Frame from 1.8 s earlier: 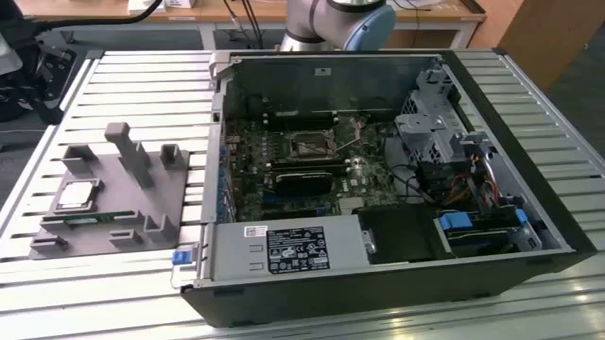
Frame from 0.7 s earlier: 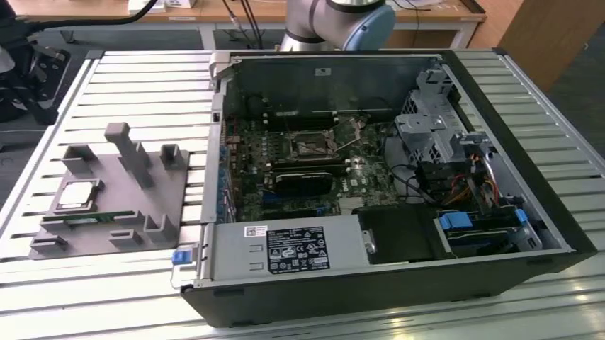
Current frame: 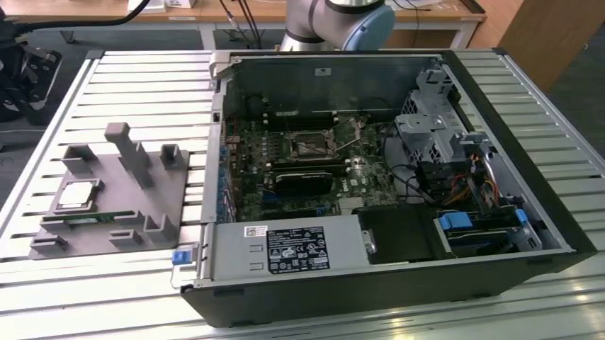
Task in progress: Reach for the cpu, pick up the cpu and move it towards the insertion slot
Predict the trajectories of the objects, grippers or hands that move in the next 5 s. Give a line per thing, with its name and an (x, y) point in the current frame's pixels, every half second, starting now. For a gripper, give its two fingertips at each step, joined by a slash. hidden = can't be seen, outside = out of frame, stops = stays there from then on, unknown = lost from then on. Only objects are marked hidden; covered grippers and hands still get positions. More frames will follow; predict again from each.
gripper: (44, 121)/(43, 121) (40, 122)/(40, 122) (37, 122)/(36, 122) (33, 123)/(32, 123) (28, 124)/(28, 124) (22, 125)/(21, 126) (17, 128)/(16, 128) (18, 130)/(18, 130) (21, 133)/(20, 133) (25, 136)/(22, 137) (37, 138)/(14, 139)

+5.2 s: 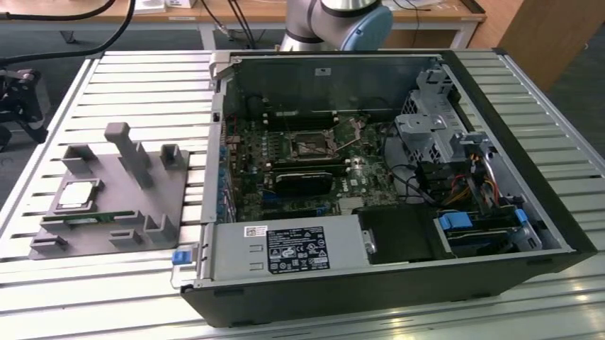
gripper: (40, 139)/(12, 140) (49, 141)/(5, 143) (54, 145)/(6, 147) (57, 149)/(9, 152) (59, 151)/(12, 154) (61, 154)/(14, 156) (63, 156)/(16, 158) (64, 158)/(18, 161) (66, 160)/(21, 163) (68, 163)/(23, 166) (70, 165)/(25, 168)

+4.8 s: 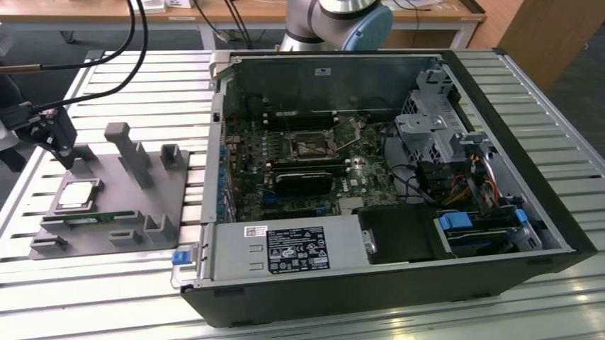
gripper: (69, 164)/(24, 167) (71, 166)/(26, 169) (73, 168)/(29, 171) (74, 170)/(31, 173) (76, 173)/(33, 175) (79, 176)/(36, 178) (83, 179)/(41, 182) (84, 180)/(42, 183) stops

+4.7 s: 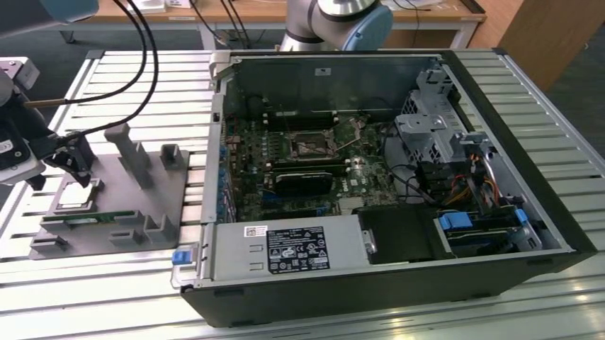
gripper: (86, 183)/(45, 186) (87, 184)/(46, 187) (88, 185)/(47, 188) (88, 185)/(47, 188) (89, 186)/(48, 189) (90, 187)/(49, 190) (91, 189)/(51, 192) (93, 190)/(54, 193) stops

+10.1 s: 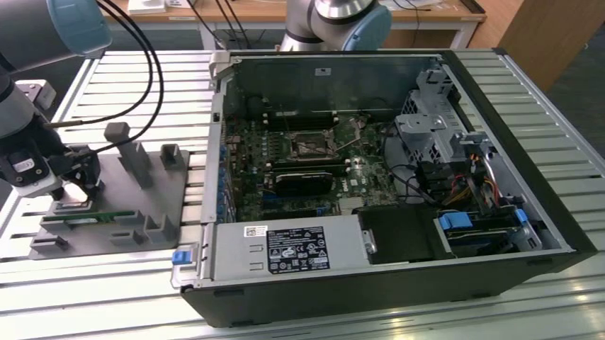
silver CPU chip: (74, 193) (71, 190) (69, 189) (68, 188) (67, 186) (66, 184) (64, 183) (62, 182) (61, 180) stops
gripper: (92, 194)/(65, 196) (89, 191)/(61, 193) (89, 190)/(60, 192) (88, 189)/(60, 191) (87, 188)/(58, 190) (85, 186)/(56, 188) (84, 184)/(54, 186) (82, 182)/(53, 184) (81, 181)/(51, 183) stops

